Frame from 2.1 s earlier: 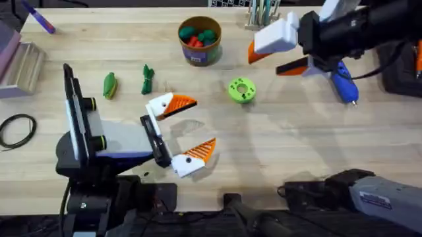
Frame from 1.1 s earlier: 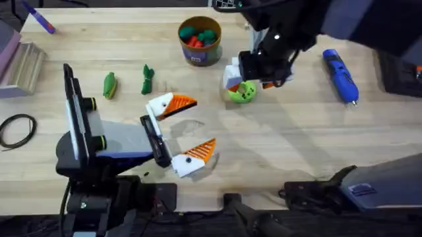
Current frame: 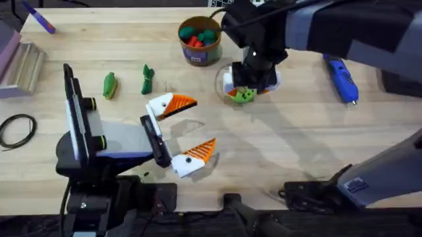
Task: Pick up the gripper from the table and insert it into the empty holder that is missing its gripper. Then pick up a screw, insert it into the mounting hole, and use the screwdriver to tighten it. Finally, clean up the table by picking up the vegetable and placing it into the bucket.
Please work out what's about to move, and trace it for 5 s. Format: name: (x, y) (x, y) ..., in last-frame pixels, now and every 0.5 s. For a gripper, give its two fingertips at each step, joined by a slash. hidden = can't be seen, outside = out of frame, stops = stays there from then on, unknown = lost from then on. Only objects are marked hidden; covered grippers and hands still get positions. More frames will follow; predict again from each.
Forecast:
small black screw: (244, 96) (244, 96) (244, 96) (244, 96) (245, 96) (248, 95) (248, 73) (252, 56) hidden hidden hidden
right gripper: (233, 96)/(258, 93) (237, 94)/(251, 93) (239, 95)/(249, 94) (241, 96)/(247, 96) (243, 96)/(246, 96) (247, 95)/(249, 95) (246, 72)/(249, 72) (244, 56)/(247, 56) (206, 63)/(209, 63) (172, 76)/(175, 76) (160, 82)/(163, 81)

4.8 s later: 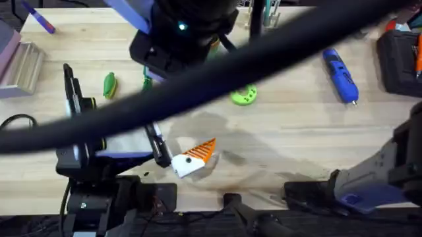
right gripper: (160, 77)/(163, 77) (160, 89)/(162, 88) (164, 96)/(165, 95) (164, 101)/(165, 99) (166, 104)/(166, 102) stops

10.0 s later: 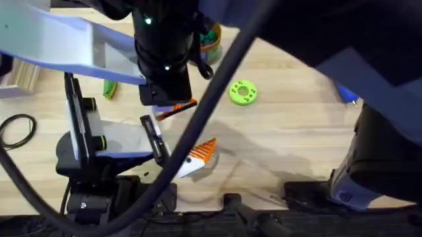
right gripper: (164, 105)/(164, 103) (164, 105)/(164, 103) (164, 105)/(164, 104) (164, 106)/(164, 104) (164, 107)/(164, 104) (165, 119)/(162, 93) (186, 119)/(183, 84) (191, 111)/(187, 77) (258, 68)/(256, 54) (300, 58)/(303, 53) (293, 70)/(295, 65)

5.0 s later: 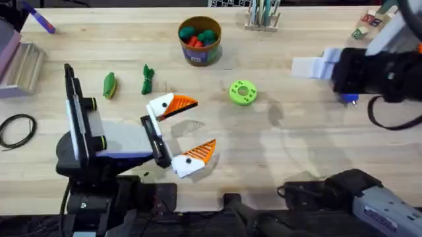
small black screw: (164, 105) (166, 108) (172, 123) stops
blue electric screwdriver: (341, 76) (341, 76) (341, 76) (341, 76) (341, 76) (341, 76) (341, 76) (340, 76) (340, 68) (341, 55) (348, 5)
left gripper: (198, 103)/(216, 139) (199, 106)/(214, 135) (206, 118)/(206, 120) stops
right gripper: (293, 70)/(295, 65) (283, 73)/(285, 68) (289, 64)/(295, 59) (314, 59)/(338, 56) (338, 54)/(380, 52) (327, 72)/(362, 66) (321, 76)/(351, 68) (323, 73)/(345, 68) (327, 61)/(344, 61) (331, 43)/(345, 48) outside

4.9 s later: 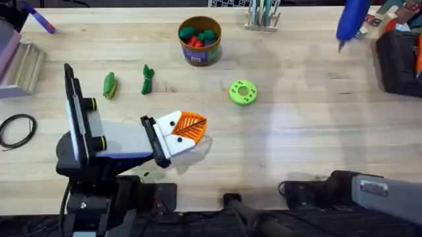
blue electric screwdriver: (357, 5) (312, 2) (256, 1) (214, 3) (179, 41) (165, 48) (151, 56) (139, 63) (139, 65) stops
right gripper: outside outside outside outside (165, 8)/(164, 0) (152, 32)/(154, 16) (140, 56)/(143, 32) (130, 76)/(134, 45) (129, 77)/(132, 48) stops

